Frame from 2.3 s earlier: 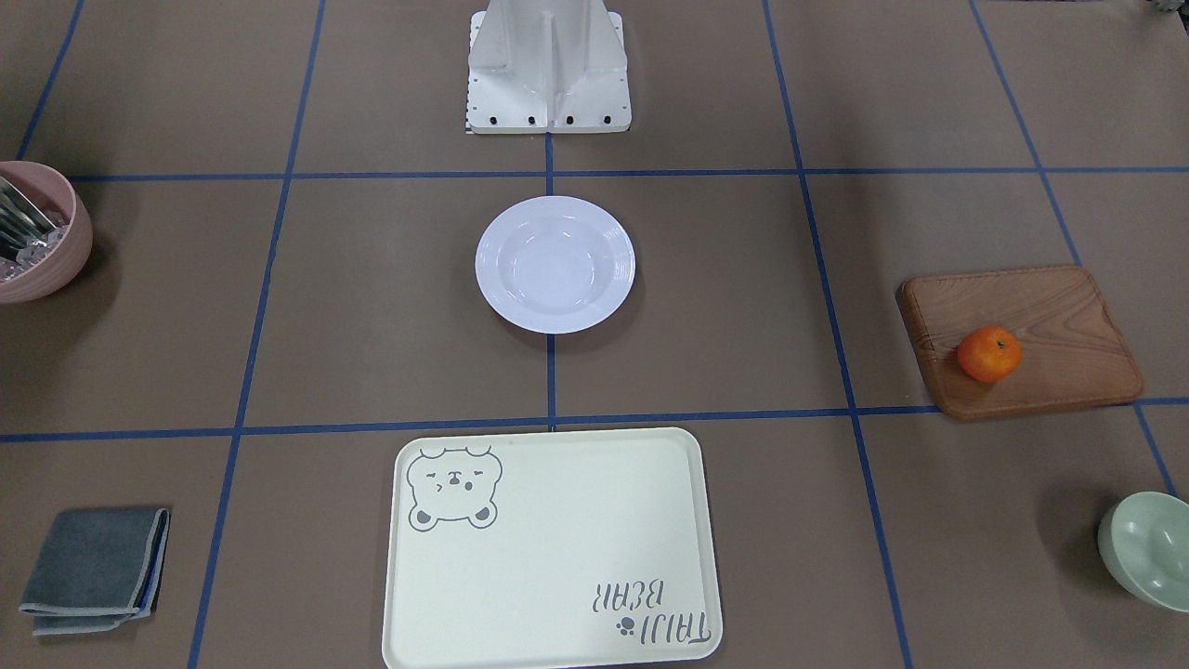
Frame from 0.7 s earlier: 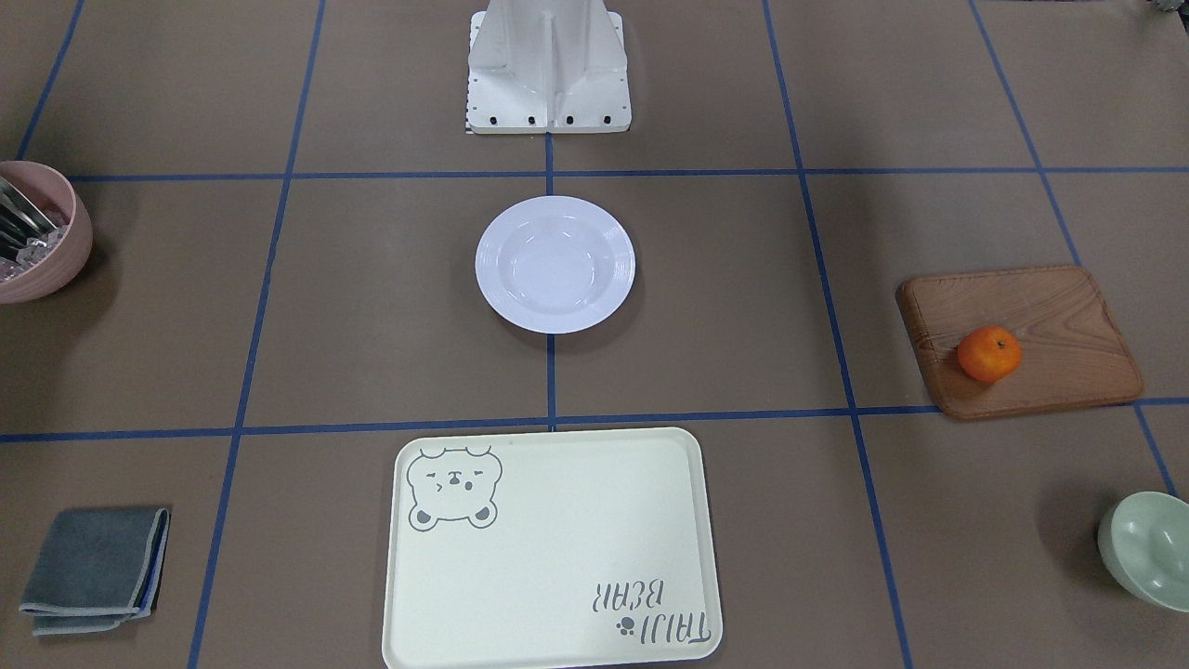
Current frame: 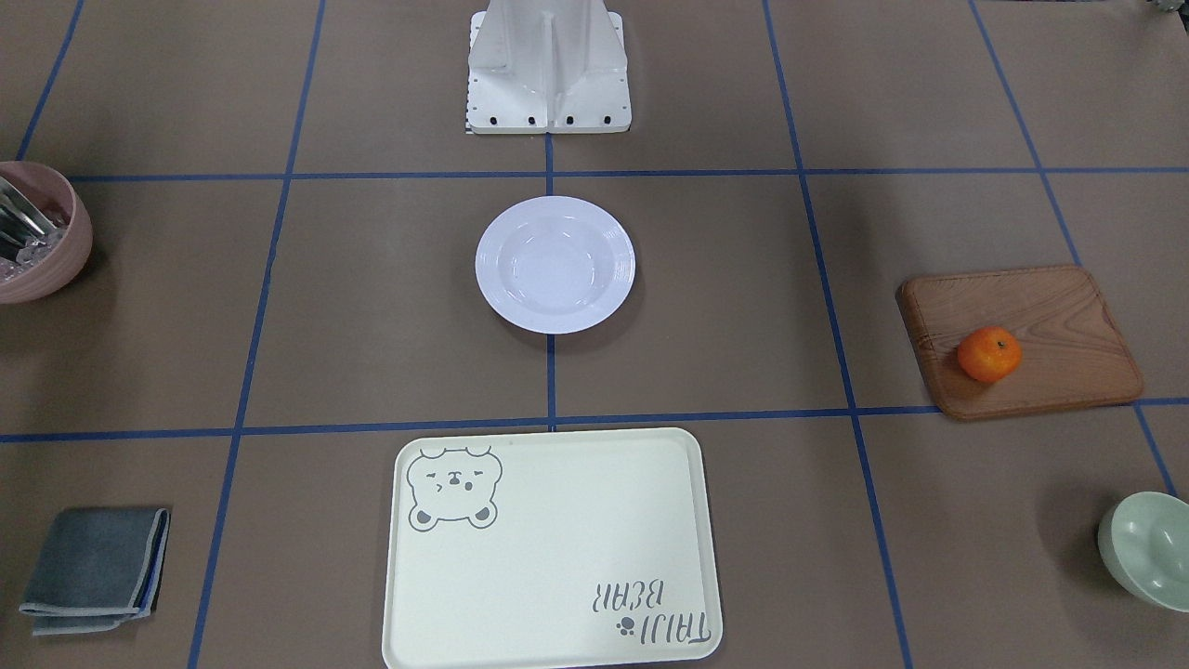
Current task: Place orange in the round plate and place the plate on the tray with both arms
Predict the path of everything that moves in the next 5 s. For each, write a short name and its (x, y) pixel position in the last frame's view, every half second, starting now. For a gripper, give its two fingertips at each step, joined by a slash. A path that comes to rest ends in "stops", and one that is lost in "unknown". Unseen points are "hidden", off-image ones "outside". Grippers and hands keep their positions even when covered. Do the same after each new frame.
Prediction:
orange: (988, 353) (988, 353) (988, 353) (977, 352) (952, 350) (926, 347) (841, 330) (676, 292) (600, 268) (562, 259) (556, 264)
left gripper: outside outside outside (21, 290)/(110, 287) (34, 292)/(122, 289) (47, 293)/(135, 291) (83, 293)/(166, 292) (148, 291)/(220, 293) (170, 286)/(238, 290) (191, 282)/(255, 285) (211, 277)/(270, 279)
right gripper: outside outside outside (966, 336)/(1036, 342) (933, 340)/(1001, 344) (900, 343)/(966, 345) (810, 330)/(873, 330) (646, 292)/(703, 292) (573, 270)/(628, 266) (558, 265)/(618, 261) (594, 273)/(665, 272)

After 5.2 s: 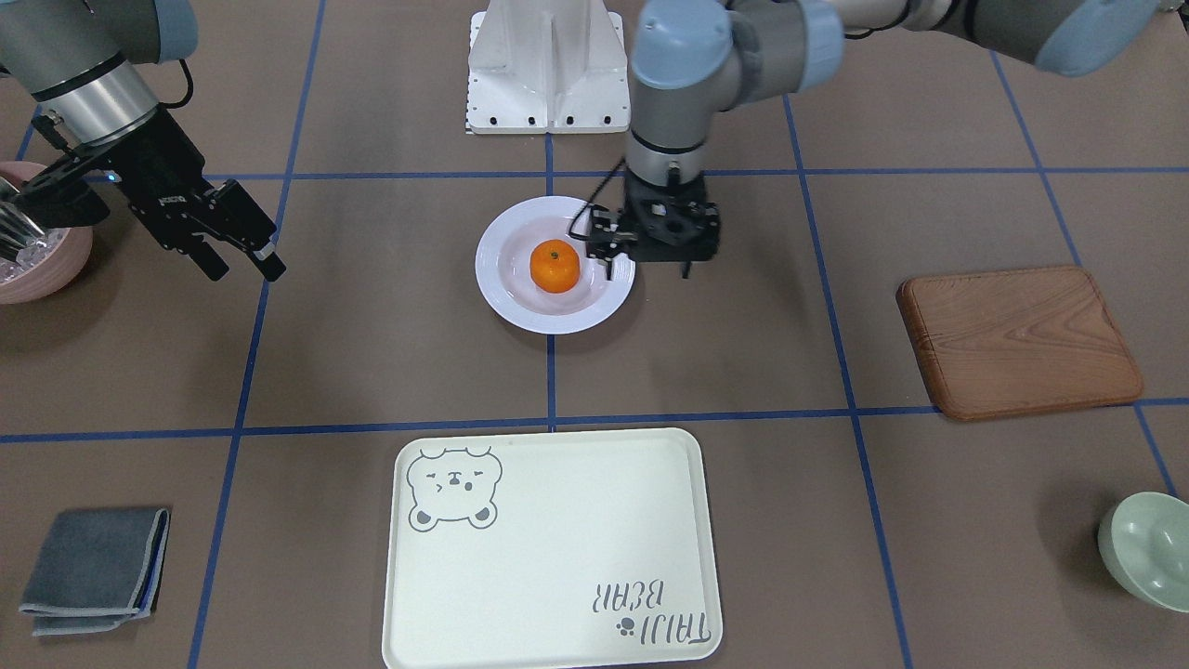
orange: (554, 266) (554, 266) (554, 266) (554, 266) (555, 266) (558, 268) (562, 270) (567, 276) (576, 297) (577, 333) (571, 383)
white round plate: (554, 264) (554, 264) (554, 264) (554, 264) (555, 265) (558, 267) (562, 269) (566, 273) (569, 279) (568, 307) (564, 353)
left gripper: (219, 275)/(277, 277) (314, 252)/(363, 252) (390, 229)/(433, 227) (424, 205)/(462, 202) (455, 194)/(485, 191) (476, 209)/(498, 207) (497, 223)/(511, 224) (513, 234)/(520, 236) (513, 236)/(520, 237) (509, 256)/(516, 258) (503, 293)/(508, 295)
right gripper: (609, 277)/(686, 277) (845, 312)/(935, 321) (1009, 336)/(1107, 351) outside outside outside outside outside outside outside outside

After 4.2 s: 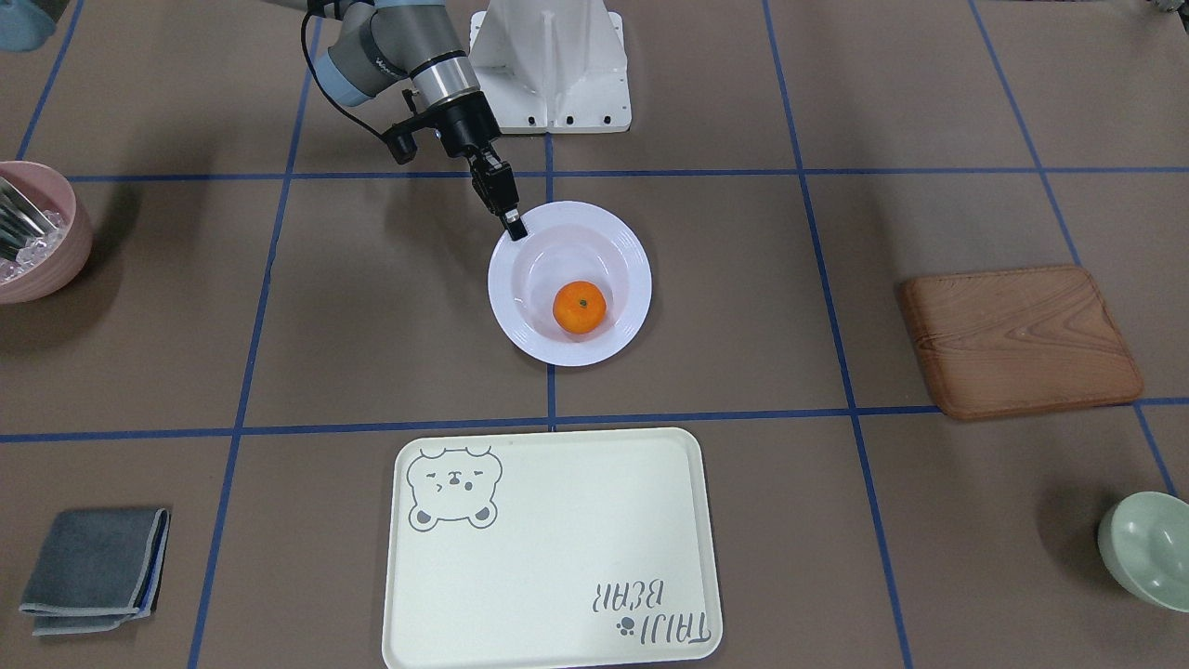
orange: (580, 307) (574, 356) (568, 425) (562, 540) (559, 581) stops
white round plate: (570, 282) (566, 329) (562, 396) (560, 511) (561, 555) stops
left gripper: (513, 236)/(520, 238) (506, 273)/(513, 275) (506, 331)/(511, 334) (519, 433)/(522, 439) (516, 453)/(532, 463) (504, 423)/(542, 436) (496, 403)/(548, 418) outside outside outside outside

